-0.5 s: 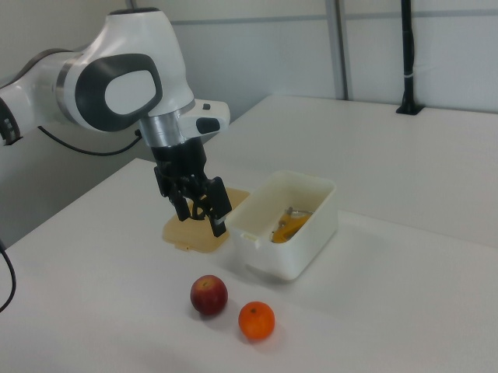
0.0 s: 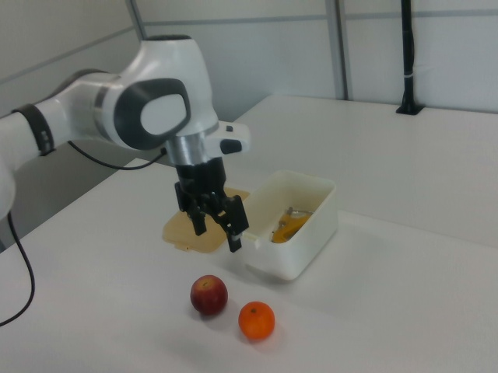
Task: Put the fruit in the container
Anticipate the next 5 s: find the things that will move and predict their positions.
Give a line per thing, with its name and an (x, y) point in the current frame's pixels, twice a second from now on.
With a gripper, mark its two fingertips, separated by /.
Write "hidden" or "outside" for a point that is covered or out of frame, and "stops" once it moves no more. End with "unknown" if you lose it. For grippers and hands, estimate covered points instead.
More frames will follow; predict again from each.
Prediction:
orange: (257, 320) (257, 320) (257, 320) (257, 320) (253, 295) (259, 260) (272, 217) (277, 226) (280, 245) stops
red apple: (209, 295) (209, 295) (209, 295) (209, 295) (209, 295) (209, 295) (209, 295) (209, 295) (209, 292) (205, 279) (201, 266)
gripper: (236, 249)/(204, 234) (268, 290)/(235, 275) (278, 320)/(244, 305) (273, 324)/(239, 310) (270, 320)/(243, 309) (269, 234)/(240, 228) (284, 209)/(258, 205) (280, 219)/(248, 212) (225, 253)/(193, 246) (216, 294)/(183, 288) (218, 300)/(189, 295)

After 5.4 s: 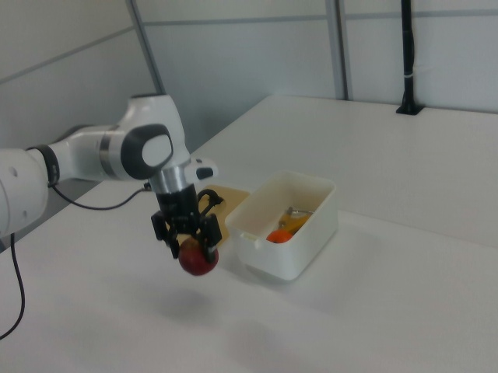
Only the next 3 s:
red apple: (198, 256) (236, 210) (249, 216) (254, 236) stops
gripper: (211, 261)/(180, 258) (248, 211)/(219, 207) (268, 215)/(241, 208) (262, 221)/(232, 213) (249, 228)/(220, 219) (244, 233)/(214, 224) (245, 232)/(214, 222)

